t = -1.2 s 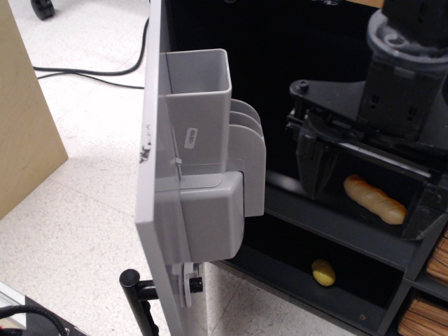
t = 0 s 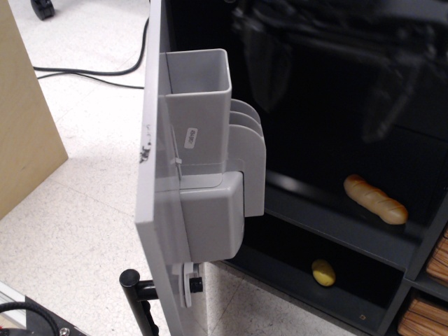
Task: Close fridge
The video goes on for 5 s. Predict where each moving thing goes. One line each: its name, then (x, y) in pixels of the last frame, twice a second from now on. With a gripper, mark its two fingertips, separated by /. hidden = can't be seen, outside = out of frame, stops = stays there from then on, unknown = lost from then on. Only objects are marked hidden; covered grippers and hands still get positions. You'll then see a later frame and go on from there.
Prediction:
gray toy fridge door: (181, 171) (183, 172) (195, 172) (218, 174) (268, 167) (289, 159) (291, 157) (292, 156) (295, 150) (296, 146) (298, 143)
black robot gripper: (268, 112)/(370, 139) (170, 95)/(264, 116) (166, 133)/(259, 148) (186, 162)/(278, 173) (305, 112)/(399, 124) (325, 115)/(419, 126) (316, 142)/(400, 154) (315, 164)/(387, 177) (334, 160)/(402, 173) (352, 152)/(417, 167) (357, 150)/(421, 164)

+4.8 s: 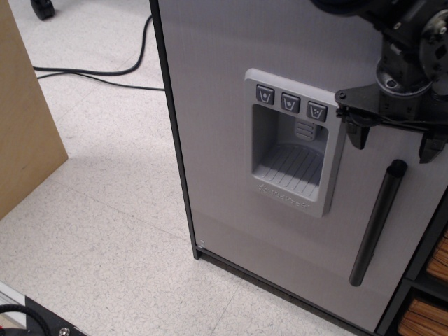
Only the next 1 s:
black robot gripper: (360, 148)/(423, 163) (353, 152)/(417, 165) (320, 168)/(389, 184)

